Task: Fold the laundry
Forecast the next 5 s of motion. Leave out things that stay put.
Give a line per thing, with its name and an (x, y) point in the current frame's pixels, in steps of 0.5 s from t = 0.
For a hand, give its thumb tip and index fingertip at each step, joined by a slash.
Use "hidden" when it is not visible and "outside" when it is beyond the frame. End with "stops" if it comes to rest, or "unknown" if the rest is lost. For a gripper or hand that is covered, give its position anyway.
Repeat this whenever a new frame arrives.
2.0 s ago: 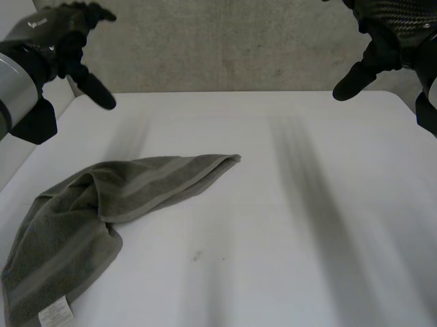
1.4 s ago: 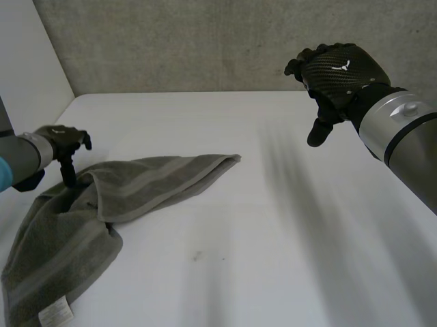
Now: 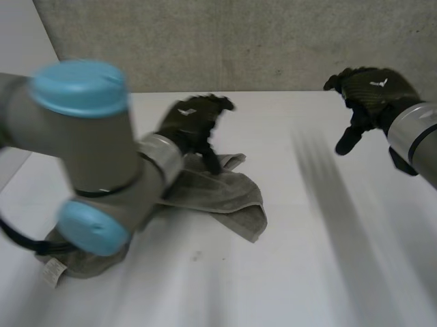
gray towel: (153, 210) (154, 209) (154, 209) (158, 209) (174, 209) (191, 209) (199, 209) (200, 210) (203, 162) (234, 59) (226, 145)
left robot hand: (216, 171)/(232, 108) (127, 195)/(138, 146) (87, 216)/(96, 173) (81, 231)/(92, 191) (86, 237)/(99, 204) (91, 244)/(106, 217) (97, 240)/(110, 216) (105, 237)/(117, 209) (103, 149)/(114, 129) outside (123, 178)/(132, 161)
right robot hand: (340, 151)/(326, 88) (282, 201)/(268, 149) (259, 215)/(247, 180) (266, 204)/(257, 185) (296, 195)/(285, 176) (327, 185)/(313, 166) (339, 186)/(324, 166) (338, 191)/(323, 171) (336, 122)/(323, 102) outside (327, 171)/(313, 143)

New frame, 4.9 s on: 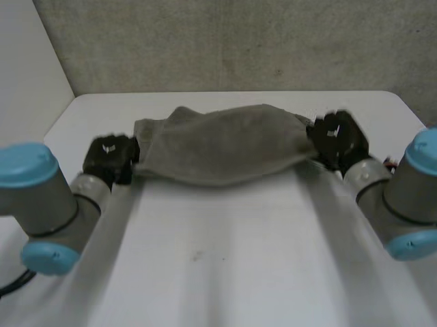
gray towel: (225, 143) (231, 154) (234, 159) (232, 157) (232, 160) (235, 186) (235, 198) (234, 191) stops
left robot hand: (127, 179)/(136, 161) (106, 174)/(115, 157) (105, 176)/(114, 158) (104, 176)/(114, 159) (109, 201)/(119, 183) (103, 227)/(118, 208) (110, 202)/(125, 183) (121, 163)/(135, 144) (103, 174)/(116, 156) (104, 181)/(117, 162) (104, 185)/(118, 166)
right robot hand: (327, 166)/(311, 141) (328, 191)/(322, 151) (332, 217)/(324, 176) (334, 202)/(330, 176) (363, 190)/(353, 170) (402, 204)/(379, 181) (374, 205)/(350, 173) (325, 252)/(305, 203) (335, 257)/(317, 219) (345, 264)/(325, 225) (352, 261)/(333, 228)

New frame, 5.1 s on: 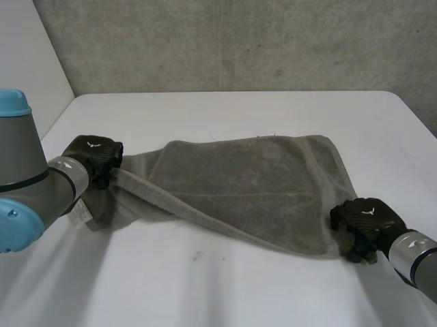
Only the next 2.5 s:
gray towel: (234, 192) (228, 187) (236, 189) (240, 213) (239, 200) (238, 192)
left robot hand: (104, 185)/(118, 166) (106, 187)/(119, 168) (106, 238)/(119, 217) (106, 247)/(125, 223) (122, 206)/(139, 170) (131, 181)/(148, 138)
right robot hand: (352, 258)/(335, 228) (359, 233)/(345, 213) (408, 214)/(397, 201) (420, 215)/(408, 203) (378, 178)/(364, 151) (353, 157)/(337, 119)

